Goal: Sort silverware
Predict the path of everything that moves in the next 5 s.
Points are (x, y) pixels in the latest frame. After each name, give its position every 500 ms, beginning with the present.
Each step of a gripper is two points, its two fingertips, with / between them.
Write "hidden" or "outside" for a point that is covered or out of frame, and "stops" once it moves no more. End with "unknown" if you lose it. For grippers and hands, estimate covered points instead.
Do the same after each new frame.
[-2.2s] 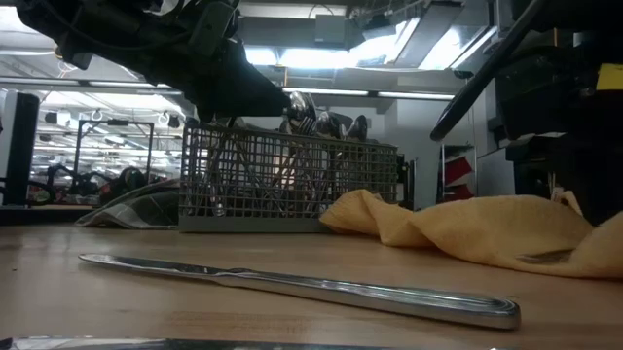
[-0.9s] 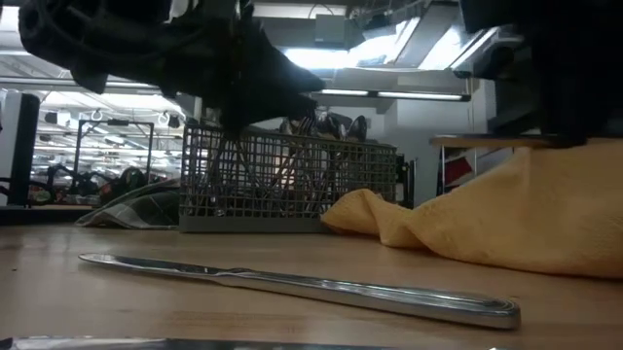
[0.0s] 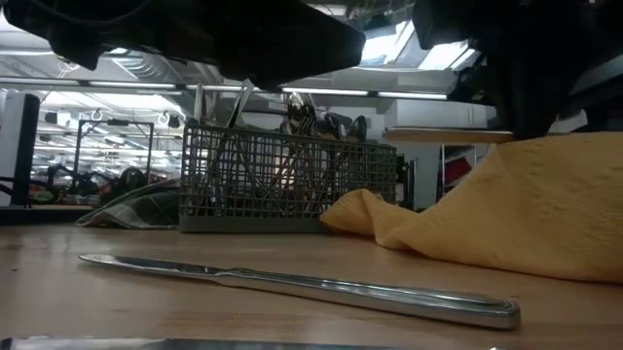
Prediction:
silver table knife: (492, 136) (460, 118) (433, 101) (433, 101) (433, 103) (434, 91) (434, 80) (399, 71) (340, 64) (314, 56) hidden
yellow cloth: (508, 210) (504, 202) (499, 193) (499, 193) (499, 194) (501, 196) stops
robot's left gripper: (359, 57)/(362, 45) (360, 87)/(359, 87) (376, 82)/(378, 82) (375, 89)/(376, 90) (375, 90)/(375, 90) (376, 87)/(376, 87) (371, 83)/(371, 83) (334, 43)/(335, 42) (289, 25)/(289, 24) (272, 28)/(272, 27) outside
robot's right gripper: (534, 146)/(526, 150) (498, 130)/(491, 135) (457, 113)/(452, 120) (457, 113)/(452, 120) (457, 113)/(452, 120) (477, 112)/(467, 124) (561, 146)/(547, 152) (498, 83)/(491, 88) (481, 60)/(479, 62) (424, 62)/(424, 70) (380, 33)/(380, 44)

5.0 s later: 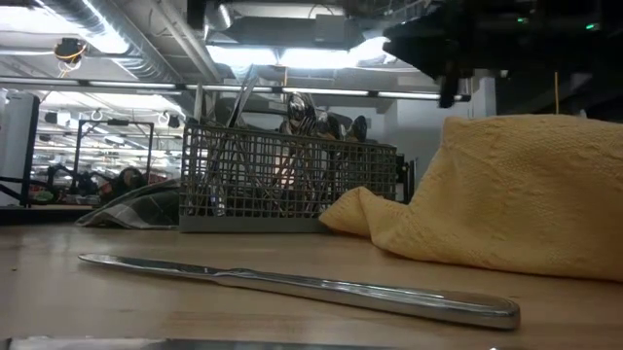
robot's left gripper: outside outside outside outside outside (279, 36)/(282, 31) (253, 90)/(255, 86) (247, 99)/(248, 96) (244, 104)/(245, 100) stops
robot's right gripper: (380, 33)/(380, 44) outside outside outside outside (320, 36)/(320, 38) (349, 162)/(349, 162) (378, 192)/(377, 193) (394, 229)/(388, 225) (396, 237)/(390, 232) (393, 232)/(392, 231)

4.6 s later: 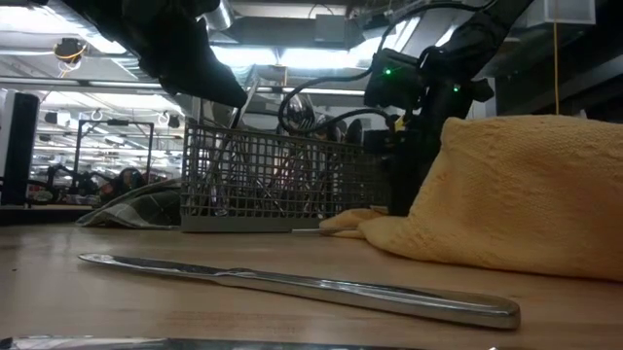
silver table knife: (365, 229) (366, 227) (365, 227) (367, 220) (365, 190) (354, 146) (342, 102) (336, 75) (337, 75) (337, 76) (328, 64)
robot's left gripper: (244, 103)/(245, 100) (244, 104)/(246, 100) (244, 104)/(246, 100) (244, 103)/(246, 100) (249, 98)/(250, 94) (236, 58)/(236, 52) (278, 11)/(279, 5) (296, 37)/(297, 33) (284, 71)/(284, 69) (284, 76)/(284, 75) (284, 75)/(284, 75)
robot's right gripper: (396, 236)/(390, 231) (392, 231)/(392, 231) (393, 232)/(392, 231) (395, 229)/(395, 229) (401, 188)/(401, 188) (388, 111)/(388, 111) (362, 85)/(362, 85) (367, 82)/(367, 82) (367, 80)/(367, 80) (367, 80)/(367, 80) (357, 76)/(355, 77)

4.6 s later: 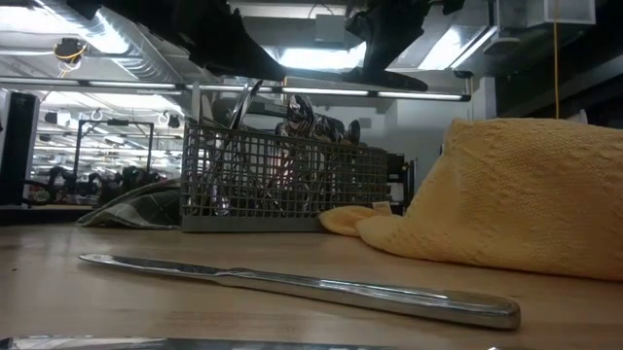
silver table knife: (337, 76) (325, 61) (314, 46) (247, 42) (203, 11) (202, 14) (206, 19) (201, 9) (195, 0) hidden hidden
robot's left gripper: (284, 76)/(284, 75) (284, 75)/(284, 75) (273, 68)/(273, 67) (196, 41)/(196, 40) outside (155, 21)/(155, 20) (152, 15)/(152, 15) (140, 6)/(140, 5) outside outside outside
robot's right gripper: (367, 80)/(367, 80) (357, 75)/(353, 77) (386, 40)/(381, 45) (420, 54)/(417, 59) (347, 26)/(347, 37) (266, 12)/(270, 24) (249, 3)/(253, 18) (251, 22)/(256, 34) outside outside outside

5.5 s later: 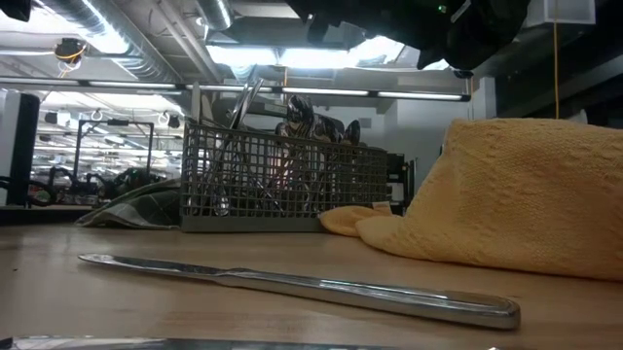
silver table knife: hidden hidden hidden (202, 4) (224, 64) (243, 53) (241, 55) (240, 43) (239, 39) (237, 65) (228, 101)
robot's right gripper: outside outside outside outside (262, 23)/(262, 23) (282, 6)/(282, 6) (272, 15)/(272, 15) outside outside (258, 22)/(258, 23) (241, 78)/(241, 78)

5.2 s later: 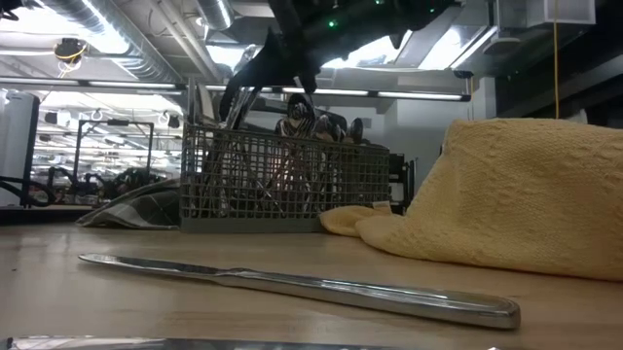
silver table knife: (223, 115) (220, 130) stops
silver table knife: (300, 287) (300, 287) (300, 287) (300, 287) (300, 287) (300, 287) (300, 287) (300, 287) (306, 286) (300, 277) (304, 262)
robot's left gripper: outside outside outside (148, 3)/outside (172, 55)/(149, 32) (171, 204)/(143, 207) (184, 197)/(156, 194) (175, 202)/(144, 199) stops
robot's right gripper: (235, 80)/(235, 80) (230, 71)/(235, 76) (237, 25)/(242, 33) outside/(282, 6) outside outside/(394, 38) (275, 42)/(283, 79) (202, 195)/(224, 205) (228, 287)/(248, 276) (232, 299)/(252, 290) (257, 291)/(262, 287)

